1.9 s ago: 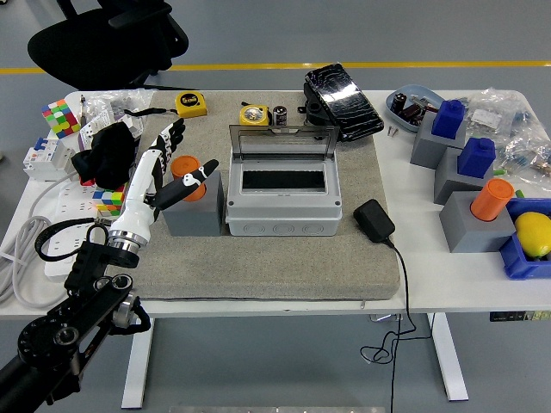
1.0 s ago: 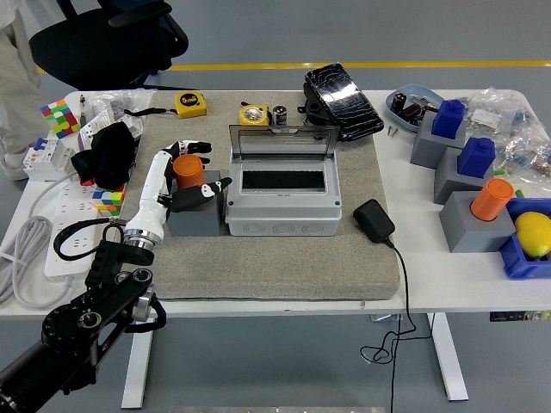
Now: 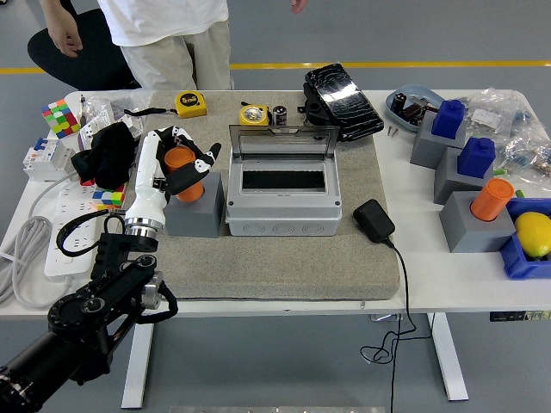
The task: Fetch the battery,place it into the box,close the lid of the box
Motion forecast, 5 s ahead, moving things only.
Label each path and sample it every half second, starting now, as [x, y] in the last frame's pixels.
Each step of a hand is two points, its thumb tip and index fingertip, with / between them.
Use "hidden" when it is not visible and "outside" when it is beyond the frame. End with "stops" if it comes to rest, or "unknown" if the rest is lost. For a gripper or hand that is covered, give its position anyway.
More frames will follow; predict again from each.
orange cylindrical battery: [184, 174] [247, 165] [303, 169] [300, 169] [288, 156] [292, 168] [288, 178] [271, 184] [263, 186] stops
transparent box lid: [283, 141] [283, 141] [283, 141] [283, 141] [283, 137] [283, 137] [283, 137] [283, 137] [283, 137] [283, 140] [283, 154]
white and black robot hand: [219, 145]/[201, 154] [278, 172]/[270, 153] [331, 192]/[330, 162] [321, 188]/[325, 165] [307, 179]/[307, 164] [320, 185]/[326, 146] [341, 189]/[345, 129] [369, 171]/[363, 107] [358, 142]/[347, 86] [331, 154]/[315, 107] [334, 184]/[317, 145]
human hand on the left: [80, 47]/[75, 56] [127, 42]/[125, 51] [181, 30]/[176, 37] [201, 19]/[198, 30] [192, 28]/[189, 36] [191, 31]/[188, 39] [191, 33]/[188, 42] [192, 35]/[190, 43] stops
human hand on the right: [292, 3]/[294, 12] [280, 61]/[285, 78] [276, 120]/[284, 130] [280, 121]/[288, 133] [280, 120]/[288, 132] [280, 120]/[288, 132] [281, 120]/[288, 132] [281, 120]/[288, 132] [280, 120]/[288, 132] [279, 119]/[288, 132] [279, 122]/[286, 138]

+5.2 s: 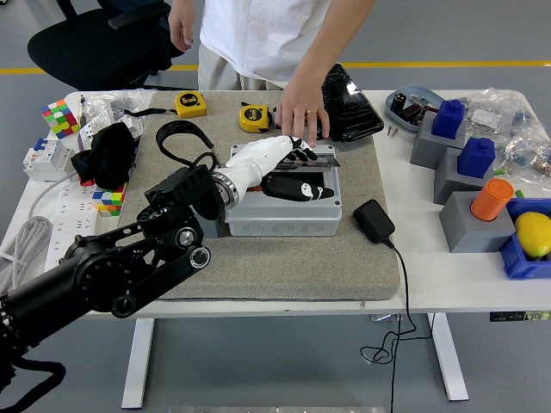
transparent box lid: [283, 161] [283, 174] stops
white and black robot hand: [332, 194]/[316, 157] [331, 169]/[314, 136] [227, 138]/[212, 121] [179, 155]/[165, 143] [164, 170]/[148, 159] [158, 172]/[141, 161] [154, 167]/[136, 157] [146, 162]/[130, 152] [144, 159]/[129, 149] [147, 157]/[130, 147] [148, 148]/[127, 137]
human hand on the left: [191, 38]/[189, 46] [182, 24]/[178, 36] [59, 8]/[54, 13] outside outside outside outside outside outside outside outside
human hand on the right: [279, 125]/[286, 141] [274, 124]/[284, 145] [61, 67]/[67, 77] outside outside outside outside outside outside outside outside

